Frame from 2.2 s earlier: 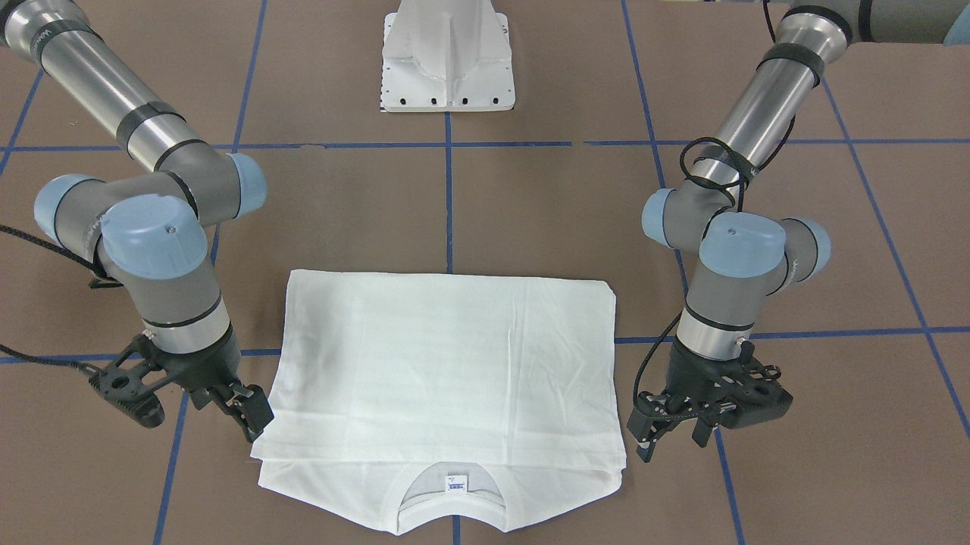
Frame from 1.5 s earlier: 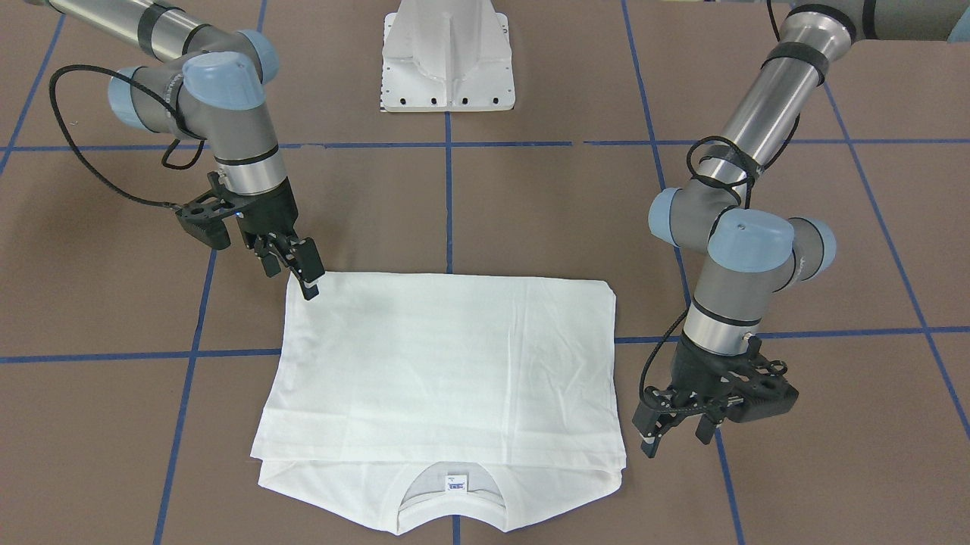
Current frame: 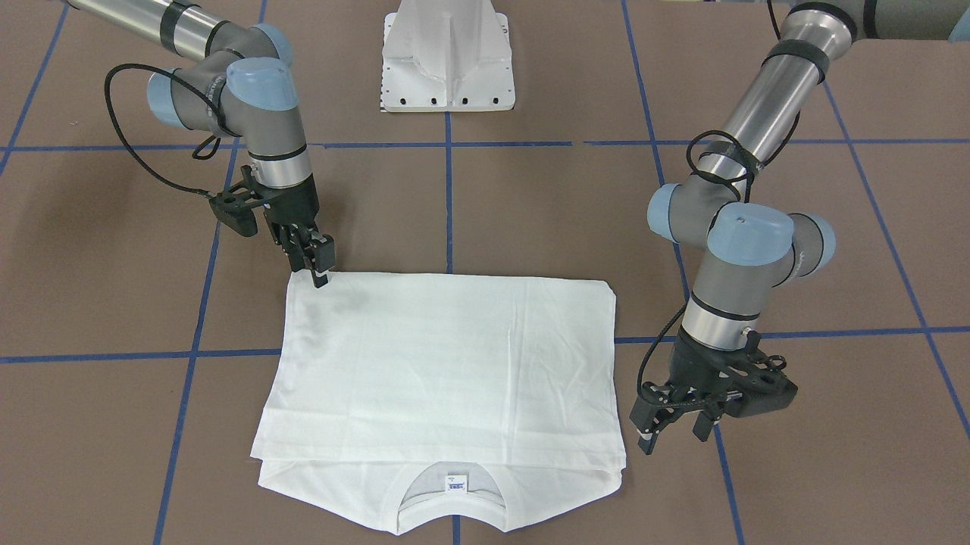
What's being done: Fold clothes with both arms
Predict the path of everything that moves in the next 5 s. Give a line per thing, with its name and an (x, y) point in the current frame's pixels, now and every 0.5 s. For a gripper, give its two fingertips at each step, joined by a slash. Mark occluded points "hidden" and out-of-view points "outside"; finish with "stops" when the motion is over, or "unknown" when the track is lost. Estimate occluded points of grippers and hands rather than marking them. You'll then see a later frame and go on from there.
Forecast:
white T-shirt: (446, 392) (446, 392) (446, 392) (446, 392) (446, 392) (446, 392) (409, 331) (377, 256) (367, 227) stops
robot's left gripper: (696, 439)/(644, 450) (696, 438)/(644, 449) (695, 438)/(644, 448) (695, 438)/(644, 449) (695, 438)/(643, 448) (692, 437)/(640, 447) (650, 389)/(597, 386) (591, 278)/(544, 261) (550, 233)/(506, 219) (540, 213)/(496, 210) (539, 203)/(497, 207)
robot's right gripper: (320, 286)/(299, 271) (319, 279)/(295, 263) (318, 280)/(295, 264) (316, 285)/(294, 269) (312, 286)/(299, 276) (307, 274)/(306, 273) (308, 194)/(307, 193) (324, 104)/(322, 103) (340, 71)/(321, 64) (345, 88)/(307, 72) (341, 137)/(303, 122)

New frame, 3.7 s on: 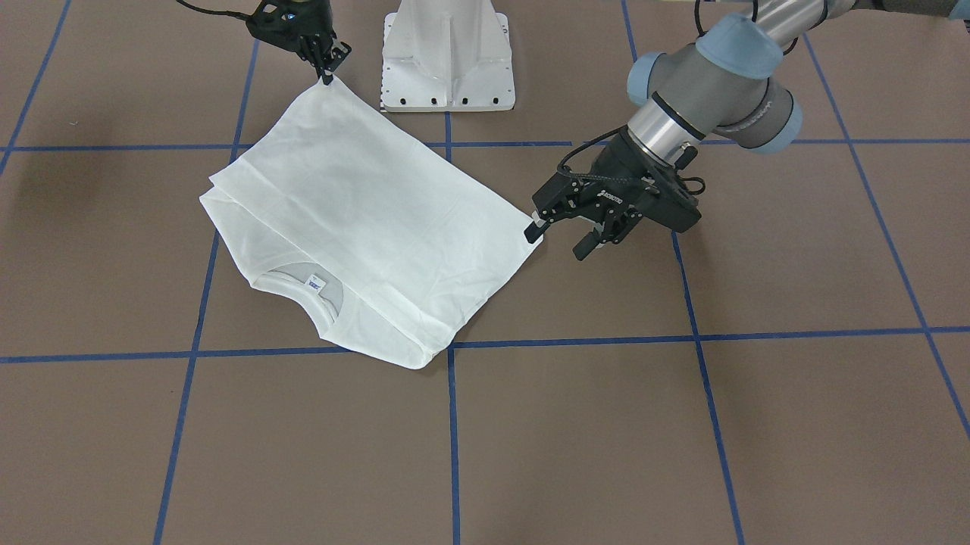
white T-shirt: (367, 227) (367, 227) (367, 227) (367, 227) (367, 227) (368, 228) (389, 242) (409, 256) (431, 280) (451, 314) (456, 319)
robot's left gripper: (574, 258)/(529, 242) (544, 223)/(500, 214) (543, 210)/(499, 212) (539, 203)/(498, 208) (539, 211)/(504, 217) (538, 216)/(508, 221) (535, 220)/(514, 224) (544, 247)/(543, 247) (579, 331)/(578, 331) (590, 429)/(587, 429) (618, 430)/(574, 435)
robot's right gripper: (327, 85)/(326, 84) (346, 68)/(317, 57) (343, 108)/(305, 94) (341, 147)/(303, 132) (346, 161)/(308, 145) (346, 163)/(308, 146) (344, 164)/(306, 147) (341, 166)/(304, 149) (336, 172)/(299, 155) (352, 182)/(315, 165) (386, 174)/(349, 160)

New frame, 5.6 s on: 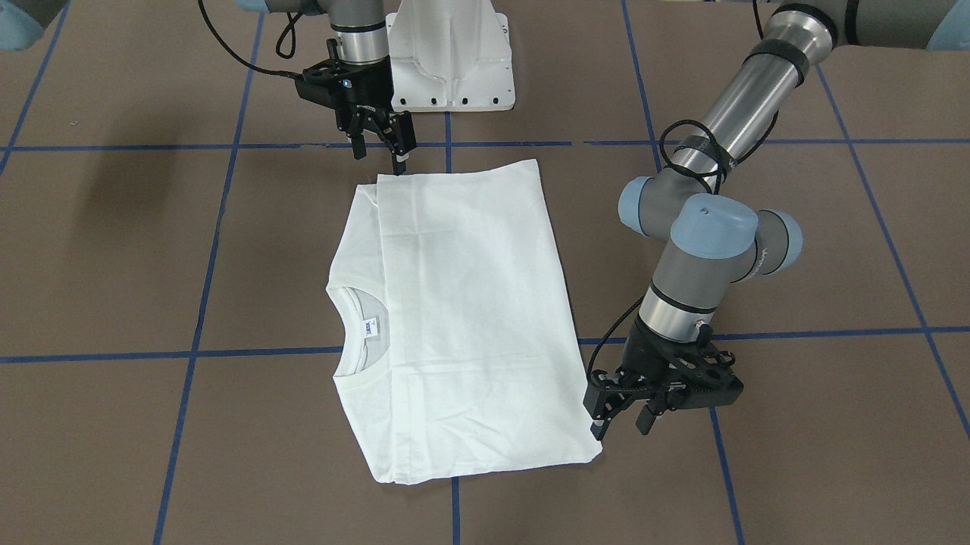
robot's left gripper: (643, 425)/(601, 429) (643, 412)/(602, 414) (642, 407)/(601, 409) (644, 405)/(603, 406) (646, 404)/(606, 405) (649, 402)/(609, 403) (651, 399)/(612, 400) (651, 398)/(612, 399) (649, 397)/(610, 398) (652, 394)/(613, 394) (656, 386)/(618, 386)
robot's right gripper: (398, 180)/(361, 165) (396, 184)/(364, 169) (391, 189)/(361, 174) (388, 192)/(360, 178) (387, 192)/(361, 180) (385, 192)/(364, 182) (387, 194)/(362, 182) (386, 197)/(358, 184) (384, 199)/(358, 187) (380, 200)/(367, 193) (381, 193)/(377, 192)

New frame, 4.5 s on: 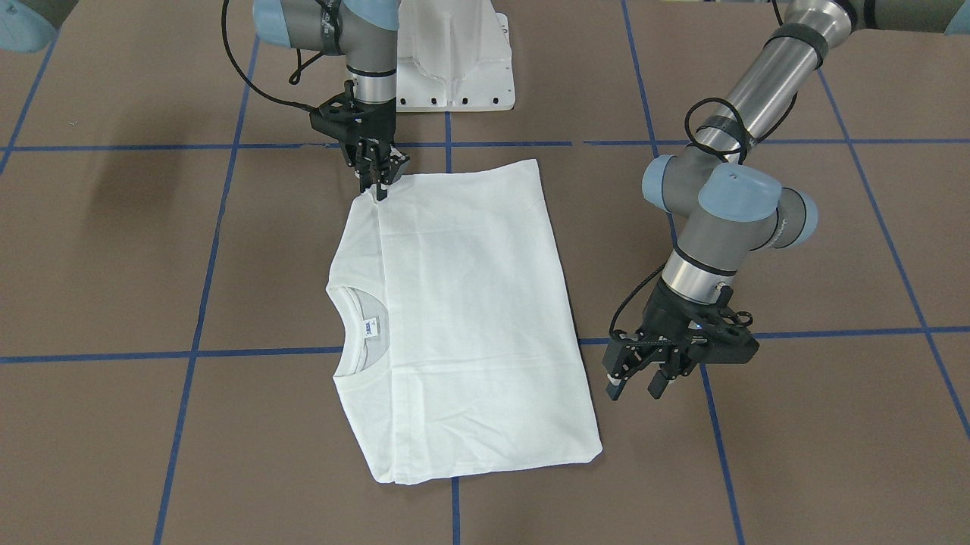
white T-shirt: (462, 324) (462, 321) (461, 319) (459, 313) (458, 309) (458, 309) (458, 309) (458, 309) (456, 295) (453, 273) (450, 251)
robot's left gripper: (653, 393)/(613, 394) (656, 386)/(617, 386) (607, 308)/(574, 305) (553, 189)/(527, 184) (544, 164)/(520, 167) (552, 161)/(528, 168) (550, 159)/(527, 166) (546, 164)/(532, 168) (533, 157)/(532, 157) (513, 102)/(512, 102) (509, 84)/(508, 84)
robot's right gripper: (380, 199)/(367, 193) (381, 193)/(378, 192) (381, 188)/(378, 186) (388, 175)/(385, 173) (387, 171)/(384, 169) (387, 171)/(384, 169) (387, 171)/(384, 169) (387, 171)/(384, 169) (388, 168)/(385, 167) (383, 131)/(380, 130) (377, 107)/(374, 106)

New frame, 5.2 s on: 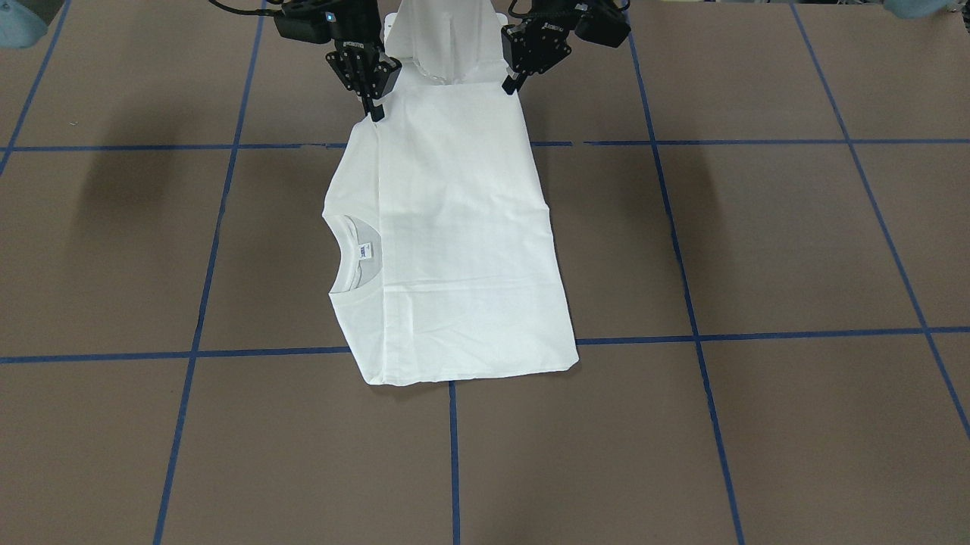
white T-shirt: (449, 242) (451, 267) (454, 290) (454, 306) (453, 316) (452, 325) stops
robot's left gripper: (509, 94)/(508, 94) (522, 158)/(521, 158) (531, 223)/(529, 223) (550, 278)/(549, 278) (559, 302)/(558, 302) (601, 348)/(588, 349) (649, 349)/(602, 350) (759, 333)/(702, 321) outside/(903, 270) outside outside
robot's right gripper: (378, 122)/(374, 121) (371, 175)/(368, 174) (365, 246)/(361, 244) (376, 308)/(372, 306) (390, 348)/(386, 346) (375, 382)/(352, 372) (317, 403)/(260, 384) (174, 384)/(111, 377) outside outside outside

